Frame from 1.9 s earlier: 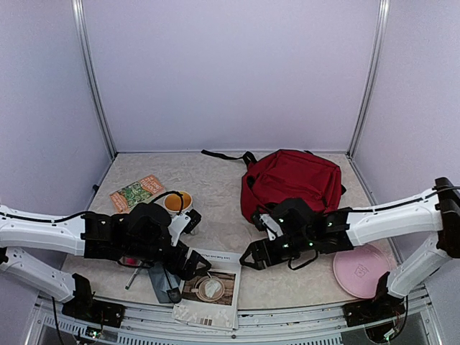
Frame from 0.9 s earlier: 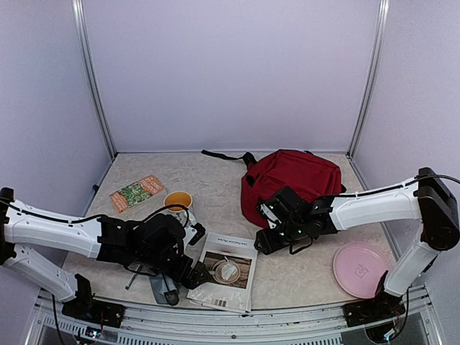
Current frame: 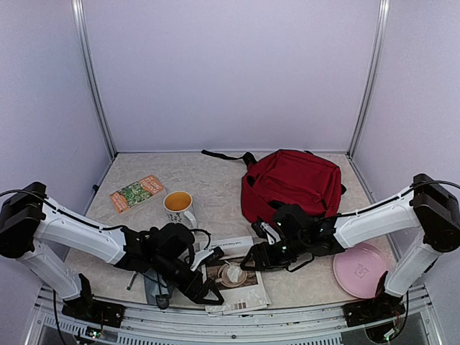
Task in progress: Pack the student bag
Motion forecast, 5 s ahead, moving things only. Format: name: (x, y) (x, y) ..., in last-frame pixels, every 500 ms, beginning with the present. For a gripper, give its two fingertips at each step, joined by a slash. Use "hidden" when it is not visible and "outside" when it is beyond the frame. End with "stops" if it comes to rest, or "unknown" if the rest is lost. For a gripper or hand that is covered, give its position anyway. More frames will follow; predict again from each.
white book with coffee cup cover: (234, 275) (233, 265) (251, 256) (270, 229) (272, 224) (274, 220) (273, 215) (284, 190) (307, 156) (315, 170) (312, 185)
robot's left gripper: (208, 292)/(223, 302) (213, 297)/(226, 308) (229, 278)/(246, 285) (255, 260)/(271, 263) (259, 247)/(275, 247) (260, 247)/(275, 248) (263, 247)/(278, 248) (267, 231)/(282, 244) (265, 196)/(276, 210) (244, 185)/(262, 177) (251, 199)/(257, 197)
robot's right gripper: (240, 267)/(255, 267) (235, 246)/(246, 244) (253, 245)/(269, 241) (260, 210)/(280, 206) (285, 204)/(309, 203) (293, 239)/(309, 245) (285, 225)/(290, 228) (295, 208)/(296, 209) (327, 171)/(329, 171) (330, 182)/(331, 183) (327, 197)/(328, 197)

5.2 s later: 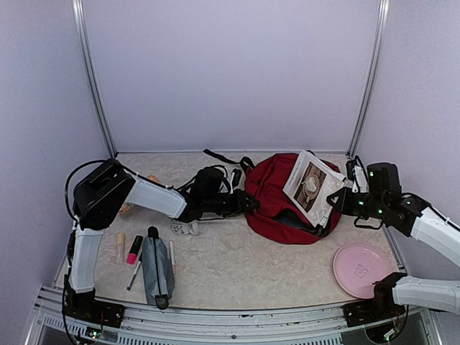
white book with coffee cup cover: (313, 188) (321, 168) (328, 167) (330, 167) (330, 170) (327, 175) (324, 181) (322, 186) (308, 203) (296, 211) (307, 190)
red backpack: (293, 198) (295, 206) (295, 206) (295, 206) (294, 206) (288, 209) (282, 212) (276, 213) (271, 212) (277, 207) (296, 201)
robot's left gripper: (255, 206)/(259, 204) (267, 223)/(291, 231) (319, 197)/(328, 220) (305, 222)/(304, 238) (305, 223)/(303, 236) (303, 227)/(303, 228) (291, 172)/(291, 173) (281, 167)/(282, 168) (278, 162)/(278, 162) (282, 156)/(282, 156) (298, 148)/(298, 149)
robot's right gripper: (329, 198)/(330, 198) (338, 179)/(339, 179) (346, 179)/(347, 179) (348, 179)/(349, 179) (348, 181)/(349, 181) (348, 182)/(349, 182) (355, 179)/(356, 179) (341, 196)/(341, 196) (338, 206)/(338, 206) (313, 240)/(313, 240) (321, 207)/(321, 208)

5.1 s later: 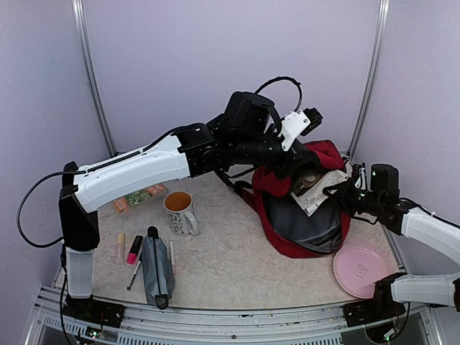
white book with coffee cup cover: (310, 184) (308, 185) (303, 197) (305, 204) stops
red backpack: (302, 199) (305, 209) (301, 213) (301, 214) (299, 215) (298, 216) (298, 217) stops
orange and green paperback book: (137, 194) (137, 194) (137, 194) (137, 194) (137, 194) (137, 194) (135, 194) (133, 195) (130, 195) (129, 193) (133, 186)
robot's left gripper: (308, 155)/(309, 155) (327, 157)/(327, 158) (296, 149)/(297, 150) (299, 154)/(299, 155) (287, 148)/(297, 161) (141, 121)/(164, 118) (146, 175)/(161, 178) (138, 185)/(154, 199) (136, 190)/(152, 203) (142, 193)/(146, 195) (143, 185)/(145, 186)
robot's right gripper: (325, 191)/(326, 191) (317, 192)/(319, 196) (325, 174)/(338, 184) (310, 163)/(328, 160) (302, 162)/(302, 162) (308, 161)/(308, 161) (306, 164)/(306, 164) (307, 163)/(307, 163) (307, 163)/(307, 163) (308, 164)/(308, 164) (306, 168)/(306, 168)

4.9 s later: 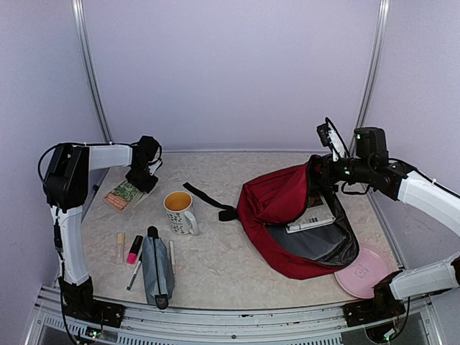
orange and green paperback book: (129, 192) (161, 142) (226, 124) (260, 140) (261, 144) (296, 159) (314, 164) (333, 137) (315, 168) (302, 221) (305, 197)
robot's left gripper: (143, 187)/(145, 189) (158, 132)/(161, 134) (220, 131)/(223, 135) (256, 154)/(259, 159) (261, 164)/(262, 169) (294, 185)/(298, 220) (322, 241)/(323, 271) (307, 224)/(308, 225) (277, 158)/(278, 158) (287, 153)/(287, 154) (302, 161)/(303, 162)
robot's right gripper: (307, 166)/(307, 166) (295, 176)/(307, 169) (300, 137)/(300, 137) (280, 136)/(274, 143) (276, 137)/(276, 140) (316, 151)/(317, 153) (339, 157)/(341, 159) (353, 139)/(355, 140) (356, 153)/(355, 153) (328, 210)/(328, 211) (332, 191)/(333, 193)

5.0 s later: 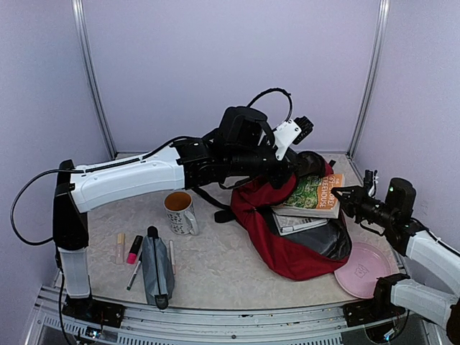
white book with coffee cup cover: (296, 208) (293, 215) (292, 219) (295, 216) hidden (293, 217) (292, 219) hidden hidden hidden (289, 218)
red backpack: (292, 218) (295, 222) (297, 223) (298, 221) (298, 222) (298, 223) (297, 225) (296, 225) (295, 224) (295, 229) (291, 226)
orange and green paperback book: (305, 195) (298, 203) (293, 209) (293, 211) (293, 211) (293, 213) (292, 214) (292, 214) hidden hidden hidden
grey zippered pencil case: (157, 269) (157, 269) (157, 269) (157, 269) (157, 269) (157, 269) (161, 272) (191, 297) (285, 245) (297, 221) (290, 205)
robot's left gripper: (304, 163)/(304, 164) (324, 171)/(325, 172) (299, 155)/(300, 156) (288, 155)/(289, 156) (278, 160)/(279, 161) (275, 164)/(275, 164) (269, 167)/(270, 168) (266, 165)/(267, 166) (268, 164)/(268, 164) (288, 175)/(288, 176) (295, 181)/(295, 182)
robot's right gripper: (334, 190)/(334, 193) (319, 198)/(320, 201) (306, 180)/(318, 198) (329, 159)/(346, 167) (235, 253)/(247, 233) (152, 275)/(174, 251) (153, 276)/(170, 262) (186, 295)/(186, 295) (297, 228)/(297, 228) (299, 215)/(299, 215) (294, 191)/(295, 192)

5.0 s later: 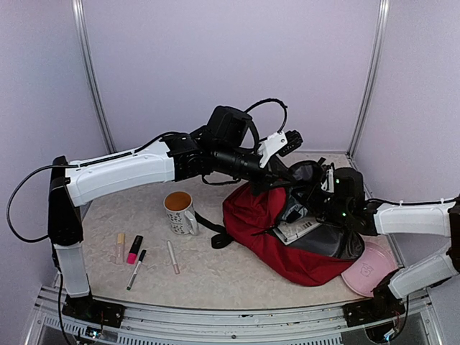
grey zippered pencil case: (290, 205) (283, 208) (282, 211) (281, 215) (278, 218) (276, 219) (275, 220) (275, 220) (274, 221) (272, 224) hidden
robot's left gripper: (295, 181)/(295, 182) (278, 165)/(278, 165) (276, 178)/(277, 179) (276, 193)/(276, 194) (271, 196)/(271, 197) (264, 203)/(264, 203) (262, 208)/(262, 208) (263, 211)/(263, 211) (261, 214)/(261, 215) (260, 217)/(260, 218) (273, 229)/(274, 247)
robot's right gripper: (294, 191)/(295, 192) (286, 192)/(304, 200) (311, 199)/(325, 201) (319, 200)/(328, 201) (328, 206)/(335, 207) (315, 208)/(319, 208) (316, 210)/(321, 210) (315, 202)/(317, 201) (317, 199)/(317, 199) (319, 209)/(319, 209) (323, 211)/(323, 211)

